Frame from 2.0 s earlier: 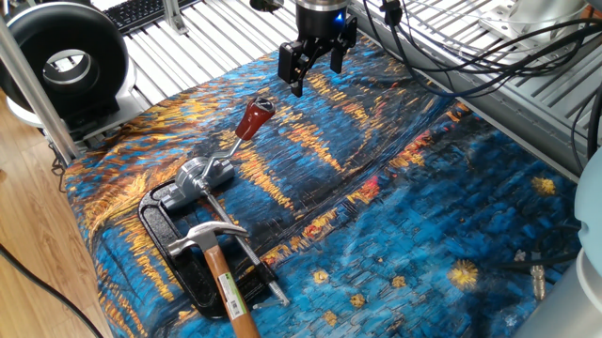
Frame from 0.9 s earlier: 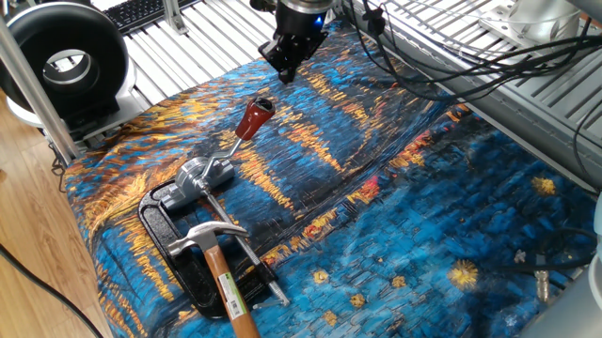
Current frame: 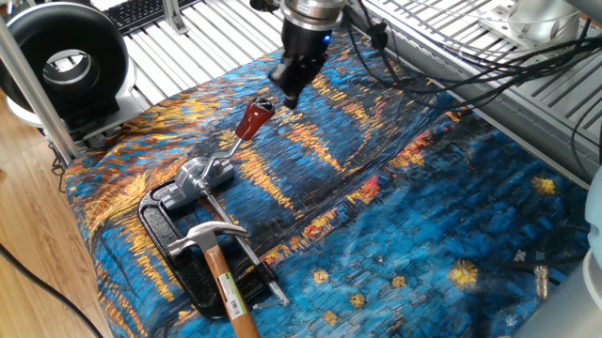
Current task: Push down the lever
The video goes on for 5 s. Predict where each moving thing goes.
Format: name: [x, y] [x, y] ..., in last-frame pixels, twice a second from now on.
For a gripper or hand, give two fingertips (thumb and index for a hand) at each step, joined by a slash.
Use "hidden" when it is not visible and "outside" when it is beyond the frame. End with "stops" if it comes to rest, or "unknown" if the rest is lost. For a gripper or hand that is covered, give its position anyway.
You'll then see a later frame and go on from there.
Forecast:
human hand with wristwatch: outside outside outside outside outside outside outside outside outside [148, 52]/[167, 58] [166, 105]/[182, 114]
gripper: [291, 106]/[291, 106] [318, 106]/[319, 106] [303, 116]/[303, 115] [279, 120]/[279, 120] [279, 127]/[280, 127] [288, 131]/[288, 131] [298, 132]/[298, 132] [312, 133]/[312, 133] [313, 135]/[313, 134] [308, 136]/[308, 135] [294, 135]/[294, 135]

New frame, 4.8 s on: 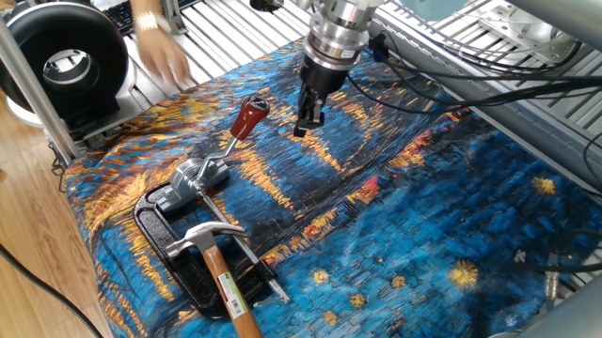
lever with red knob: [237, 135] [237, 135] [237, 135] [237, 135] [237, 135] [233, 136] [223, 137] [214, 138] [202, 142] [194, 146] [185, 150]
human hand with wristwatch: [158, 76]/[175, 86] [179, 148]/[192, 156] [181, 153]/[200, 158] [183, 156]/[206, 159] [183, 156]/[207, 159] [183, 156]/[206, 159] [183, 156]/[203, 158] [183, 156]/[200, 158] [183, 156]/[201, 159] stops
gripper: [298, 135]/[298, 135] [285, 138]/[285, 138] [280, 140]/[281, 140] [275, 141]/[275, 140] [262, 136]/[262, 136] [252, 134]/[252, 133] [234, 132]/[234, 131] [220, 132]/[220, 131] [201, 131]/[201, 129] [191, 139]/[191, 134] [185, 149]/[185, 139]

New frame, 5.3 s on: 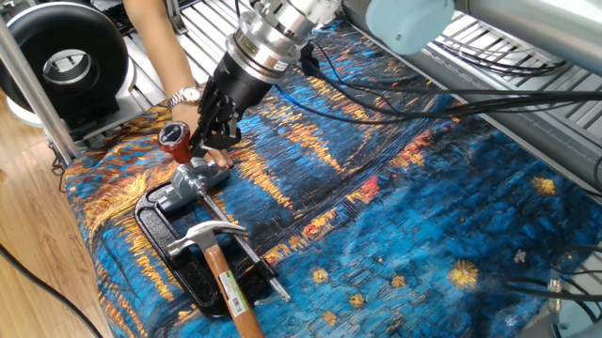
gripper: [184, 151]/[183, 141] [181, 152]/[180, 142] [178, 156]/[177, 145] [180, 163]/[177, 151] [190, 174]/[185, 161] [206, 166]/[202, 152] [200, 168]/[195, 153] [191, 163]/[186, 150] [185, 148]/[181, 134] [178, 153]/[173, 137] [184, 161]/[179, 146]

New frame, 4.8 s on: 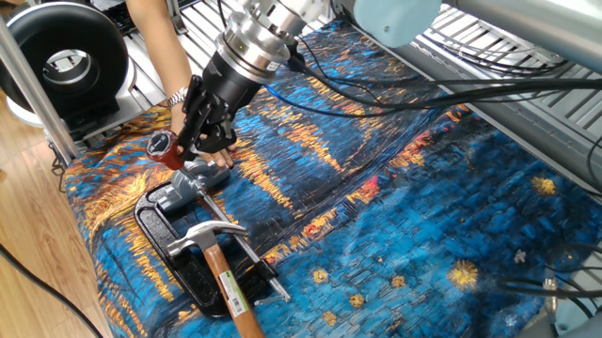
lever with red knob: [172, 159] [171, 159] [164, 167] [153, 175] [143, 188] [136, 202] [133, 217] [134, 224] stops
gripper: [181, 158]/[177, 143] [180, 161]/[175, 147] [165, 164]/[160, 149] [146, 170]/[142, 155] [136, 182]/[132, 167] [124, 204]/[121, 187] [119, 228]/[117, 211] [130, 244]/[128, 227] [146, 252]/[145, 236] [153, 257]/[152, 241] [151, 250]/[149, 235]

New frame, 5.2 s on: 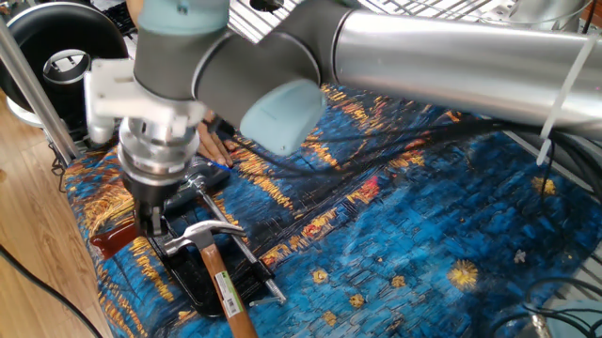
gripper: [144, 235]/[143, 225] [136, 222]/[133, 211] [157, 228]/[153, 219] [145, 220]/[141, 210] [129, 218]/[126, 209] [120, 221]/[118, 211] [123, 229]/[120, 218] [129, 233]/[125, 221] [126, 242]/[122, 231] [128, 247]/[124, 236] [128, 250]/[125, 239]

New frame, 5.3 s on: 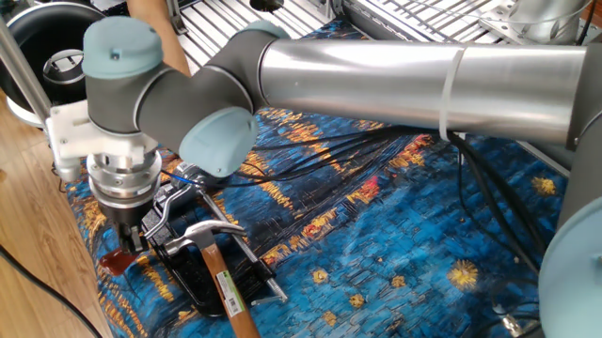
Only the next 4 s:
human hand with wristwatch: [184, 157]/[211, 161] [184, 157]/[211, 161] [184, 157]/[211, 161] [184, 155]/[209, 160] [175, 109]/[195, 116] outside outside outside outside
gripper: [132, 251]/[128, 240] [138, 253]/[134, 241] [140, 253]/[137, 242] [136, 261]/[133, 250] [134, 233]/[135, 232] [156, 190]/[156, 189] [186, 171]/[187, 170] [207, 171]/[207, 171] [212, 178]/[213, 177]

